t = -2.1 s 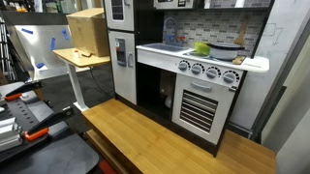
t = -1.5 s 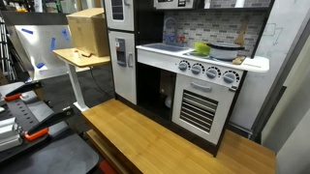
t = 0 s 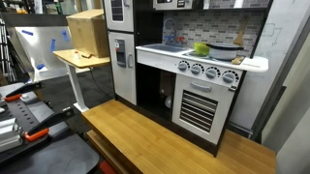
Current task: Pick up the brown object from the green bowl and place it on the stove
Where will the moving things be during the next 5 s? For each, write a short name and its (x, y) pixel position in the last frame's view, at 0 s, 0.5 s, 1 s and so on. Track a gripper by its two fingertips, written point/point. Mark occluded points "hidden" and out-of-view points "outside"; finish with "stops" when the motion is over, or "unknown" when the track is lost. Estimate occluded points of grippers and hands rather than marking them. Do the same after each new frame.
black robot gripper: outside outside outside outside outside (175, 9)/(195, 8) (179, 14)/(199, 14) (186, 22)/(205, 22) (191, 28)/(209, 29) (193, 32)/(210, 34) (195, 37)/(212, 39)

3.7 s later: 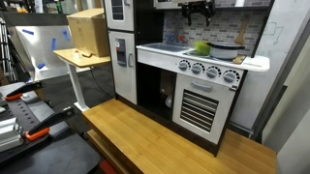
small brown block: hidden hidden hidden hidden hidden hidden hidden hidden (206, 42) (205, 38) (201, 36)
black robot gripper: (189, 26)/(208, 26) (192, 30)/(209, 31) (194, 35)/(211, 36) (196, 39)/(212, 41) (198, 42)/(211, 44) (201, 45)/(210, 46) (202, 45)/(207, 46) (202, 45)/(207, 46) (203, 41)/(209, 42) (202, 38)/(208, 38) (198, 36)/(204, 36)

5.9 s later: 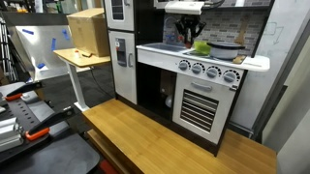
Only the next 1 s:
small brown block: (188, 44) (190, 48) (191, 52)
black robot gripper: (186, 44)/(192, 44) (185, 45)/(196, 47) (185, 46)/(200, 49)

